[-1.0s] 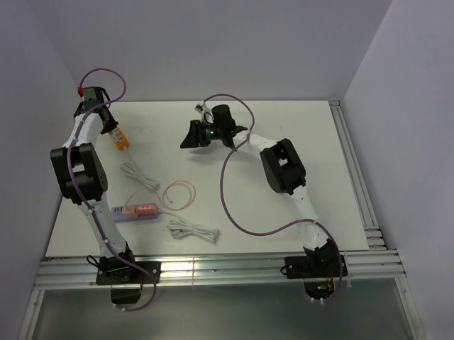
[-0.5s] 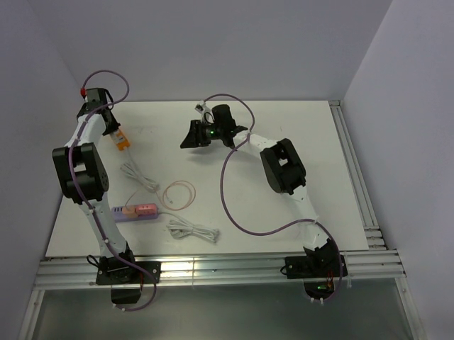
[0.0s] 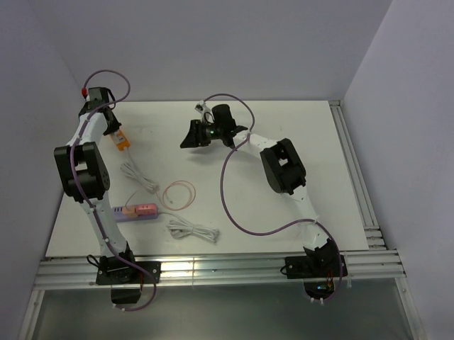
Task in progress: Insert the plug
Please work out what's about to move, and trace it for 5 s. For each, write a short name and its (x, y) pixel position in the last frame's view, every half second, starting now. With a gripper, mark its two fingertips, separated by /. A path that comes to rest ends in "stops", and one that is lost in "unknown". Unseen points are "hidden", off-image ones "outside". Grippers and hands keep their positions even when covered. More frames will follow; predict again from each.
orange power strip: (117, 135) (118, 134) (121, 131) (122, 127) (122, 127) (122, 127) (122, 127) (122, 127) (126, 126) (138, 123) (143, 126)
white plug adapter: (113, 133) (115, 133) (118, 130) (118, 129) (118, 129) (118, 129) (118, 129) (118, 129) (122, 127) (134, 125) (139, 128)
bundled white cord: (140, 176) (140, 176) (139, 174) (138, 171) (138, 171) (138, 171) (138, 171) (136, 171) (138, 171) (140, 170) (153, 172)
robot's left gripper: (110, 132)/(113, 131) (112, 132)/(114, 131) (114, 129)/(117, 128) (115, 126)/(117, 125) (115, 126)/(117, 125) (115, 126)/(117, 125) (115, 126)/(117, 125) (115, 126)/(118, 125) (120, 124)/(122, 123) (131, 122)/(134, 121) (136, 125)/(139, 124)
robot's right gripper: (181, 146)/(187, 146) (181, 146)/(187, 146) (181, 147)/(187, 146) (174, 146)/(182, 144) (141, 169)/(152, 163) (139, 180)/(149, 172) (140, 182)/(148, 175) (143, 180)/(143, 180) (145, 180)/(145, 180) (146, 180)/(147, 180) (161, 182)/(162, 182)

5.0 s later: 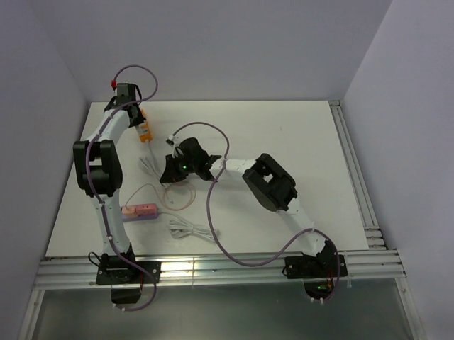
orange power strip: (143, 126) (154, 132) (158, 136) (161, 141) stops
white plug adapter: (139, 128) (150, 134) (154, 139) (158, 144) (160, 146) (161, 148) (162, 148) (162, 148) (161, 148) (160, 148) (159, 143)
bundled white cord: (153, 172) (163, 179) (163, 184) (164, 189) stops
thin pink coiled cable: (179, 195) (188, 203) stops
robot's left gripper: (136, 125)/(139, 124) (146, 131)/(149, 130) (151, 136)/(154, 134) (153, 142)/(155, 140) (155, 144)/(158, 143) (158, 145)/(160, 144) (160, 144)/(162, 143) (160, 145)/(163, 144) (158, 158)/(169, 154) (149, 149)/(166, 143) (133, 137)/(151, 129)
robot's right gripper: (161, 182)/(162, 182) (173, 187)/(182, 184) (170, 120)/(175, 120) (162, 146)/(168, 148) (163, 146)/(168, 147) (166, 149)/(170, 150) (169, 149)/(171, 150) (170, 149)/(171, 149) (170, 149)/(170, 150) (169, 150)/(171, 151) (165, 143)/(171, 146)

